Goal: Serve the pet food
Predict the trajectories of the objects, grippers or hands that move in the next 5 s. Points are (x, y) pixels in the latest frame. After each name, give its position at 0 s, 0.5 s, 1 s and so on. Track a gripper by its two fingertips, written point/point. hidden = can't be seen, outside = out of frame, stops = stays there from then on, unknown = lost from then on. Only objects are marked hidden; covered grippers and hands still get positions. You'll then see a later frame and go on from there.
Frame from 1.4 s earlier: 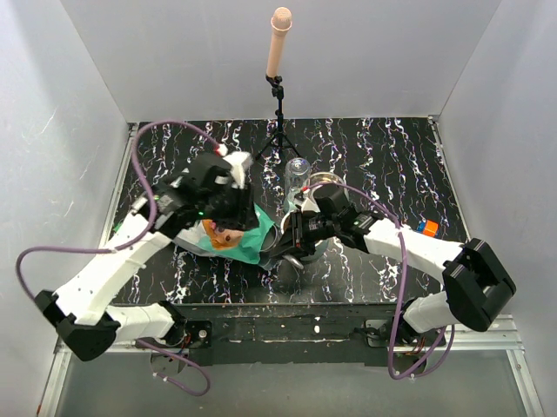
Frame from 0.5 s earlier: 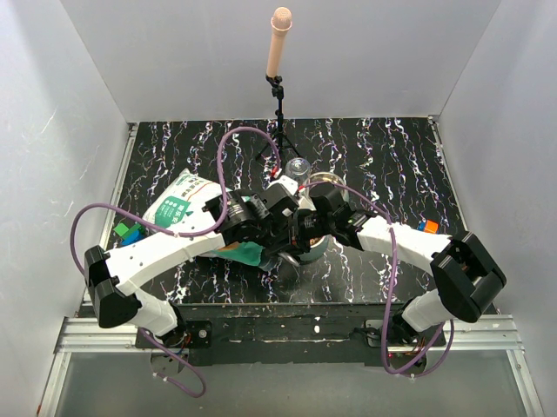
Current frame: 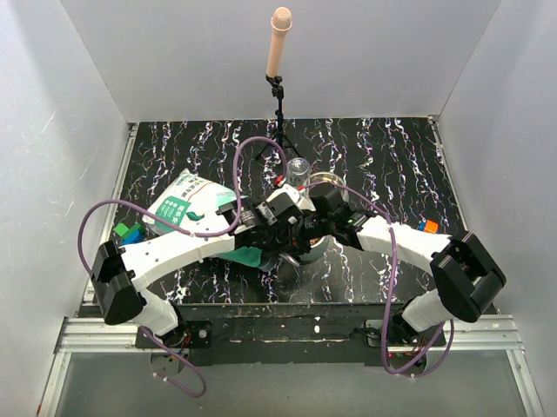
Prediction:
metal scoop: (268, 246) (268, 251) (268, 256) (260, 251) (232, 239) (238, 248) (256, 252) (270, 254) (284, 254) (306, 249) (328, 220)
robot's left gripper: (250, 231)/(264, 239) (253, 225)/(254, 226) (238, 228)/(239, 229) (249, 236)/(250, 237) (241, 236)/(242, 237) (241, 236)/(243, 237) (239, 232)/(241, 233) (239, 229)/(240, 229) (241, 224)/(243, 225) (241, 216)/(243, 217) (237, 216)/(239, 216)
robot's right gripper: (266, 252)/(269, 254) (265, 250)/(267, 252) (268, 263)/(270, 264) (262, 261)/(265, 263) (228, 252)/(231, 253) (236, 255)/(238, 256) (262, 264)/(263, 266) (266, 266)/(267, 267) (288, 266)/(289, 268) (316, 273)/(317, 274) (332, 232)/(333, 235)

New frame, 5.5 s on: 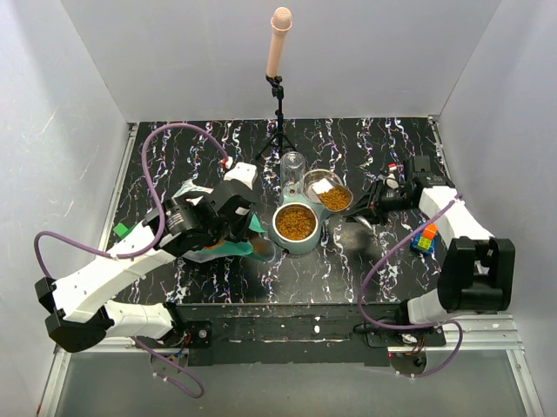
green pet food bag: (218, 226) (219, 226) (220, 227) (222, 228) (222, 228) (223, 228) (225, 229) (228, 230) stops
metal scoop: (340, 202) (347, 201) (349, 196) (342, 185) (339, 185) (337, 188) (342, 198) (354, 213) (365, 228) (371, 234) (372, 235)
robot's left gripper: (243, 225)/(244, 226) (245, 225)/(247, 225) (248, 223)/(250, 224) (248, 225)/(250, 226) (250, 225)/(252, 226) (250, 223)/(252, 224) (247, 221)/(249, 221) (254, 216)/(256, 217) (265, 217)/(267, 217) (261, 217)/(262, 218) (258, 219)/(260, 220)
robot's right gripper: (344, 215)/(345, 218) (350, 210)/(352, 213) (352, 206)/(355, 208) (344, 189)/(348, 190) (343, 197)/(347, 197) (344, 195)/(348, 195) (347, 212)/(351, 212) (365, 246)/(368, 249) (365, 240)/(371, 246) (353, 223)/(375, 232) (278, 232)/(296, 224)

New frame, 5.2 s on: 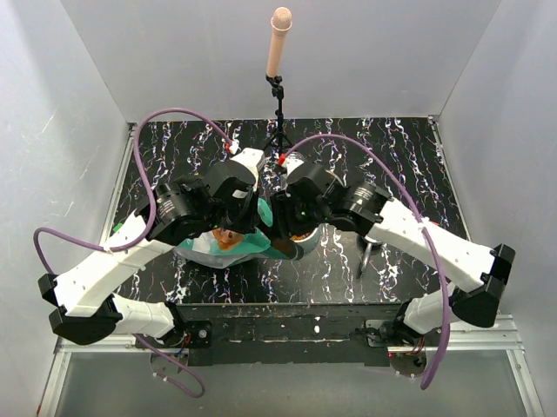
green pet food bag: (230, 233) (225, 232) (236, 237) (246, 242) (256, 245) (265, 245) (264, 240) (264, 236) (264, 236) (264, 237) (267, 243)
double pet bowl with clear bottle: (306, 205) (306, 205) (309, 206) (312, 206) (316, 207) (320, 207) stops
robot's left gripper: (258, 219)/(260, 220) (249, 216)/(251, 216) (223, 178)/(249, 186) (248, 192)/(272, 208) (244, 204)/(261, 218) (216, 232)/(235, 256) (214, 209)/(240, 234) (238, 205)/(257, 225) (218, 201)/(246, 229) (239, 212)/(241, 214) (230, 222)/(232, 224)
robot's right gripper: (272, 234)/(287, 228) (267, 233)/(267, 233) (265, 221)/(265, 221) (277, 223)/(277, 223) (292, 233)/(292, 233) (277, 204)/(277, 204) (275, 203)/(275, 203) (274, 203)/(274, 203) (274, 205)/(274, 205) (279, 211)/(279, 211) (283, 193)/(304, 198)

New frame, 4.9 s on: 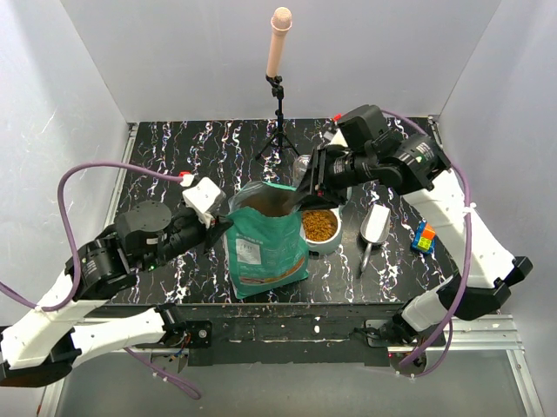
green pet food bag: (267, 242) (267, 244) (267, 244) (265, 245) (265, 248) (266, 249) (266, 248) (268, 249) stops
robot's left gripper: (232, 219)/(234, 220) (231, 227)/(233, 228) (230, 228)/(232, 229) (223, 232)/(224, 233) (215, 224)/(233, 246) (279, 190)/(306, 217) (287, 201)/(299, 216) (282, 213)/(283, 215) (278, 214)/(280, 216) (254, 216)/(255, 217) (257, 220)/(258, 221)
robot's right gripper: (288, 203)/(297, 207) (297, 214)/(310, 192) (296, 215)/(301, 184) (305, 199)/(305, 199) (304, 201)/(304, 201) (306, 201)/(306, 201) (306, 199)/(306, 199) (297, 220)/(299, 195) (286, 207)/(286, 207) (296, 208)/(296, 208) (282, 217)/(282, 208)

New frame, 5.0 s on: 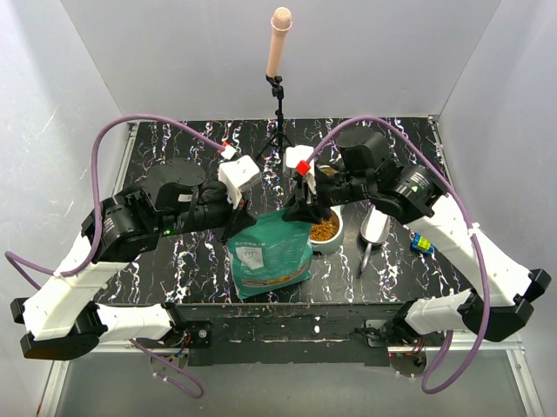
robot's left gripper: (257, 220)/(258, 221) (262, 214)/(268, 223) (266, 225)/(267, 227) (253, 232)/(254, 233) (250, 230)/(251, 231) (245, 221)/(246, 222) (247, 219)/(249, 220) (248, 219)/(249, 220) (248, 219)/(249, 220) (247, 219)/(249, 221) (239, 217)/(252, 230)
robot's right gripper: (282, 217)/(282, 208) (283, 215)/(283, 215) (285, 220)/(285, 220) (286, 221)/(286, 221) (262, 229)/(262, 221) (270, 211)/(270, 209) (284, 200)/(284, 200) (288, 199)/(288, 199) (294, 195)/(294, 195) (302, 190)/(302, 190) (314, 188)/(314, 188)

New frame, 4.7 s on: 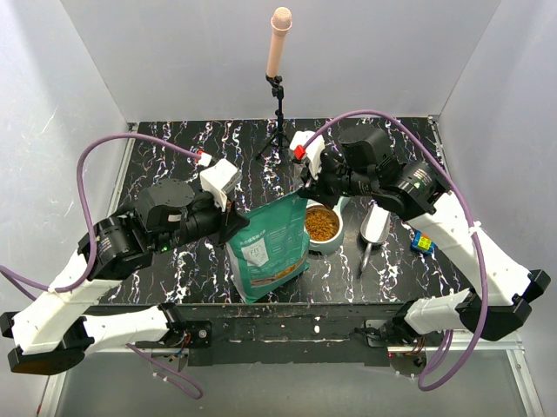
robot's left gripper: (247, 220)/(248, 221) (249, 208)/(264, 223) (272, 206)/(274, 208) (262, 211)/(264, 213) (241, 210)/(242, 212) (238, 204)/(260, 224) (278, 202)/(280, 204) (268, 200)/(282, 214) (277, 199)/(292, 213) (263, 173)/(296, 197) (149, 113)/(195, 122)
robot's right gripper: (301, 191)/(301, 191) (316, 189)/(316, 189) (315, 190)/(315, 190) (308, 191)/(308, 191) (312, 189)/(312, 189) (313, 190)/(313, 190) (313, 190)/(313, 190) (308, 195)/(315, 182) (304, 200)/(322, 175) (329, 181)/(357, 165) (467, 127)/(501, 139)

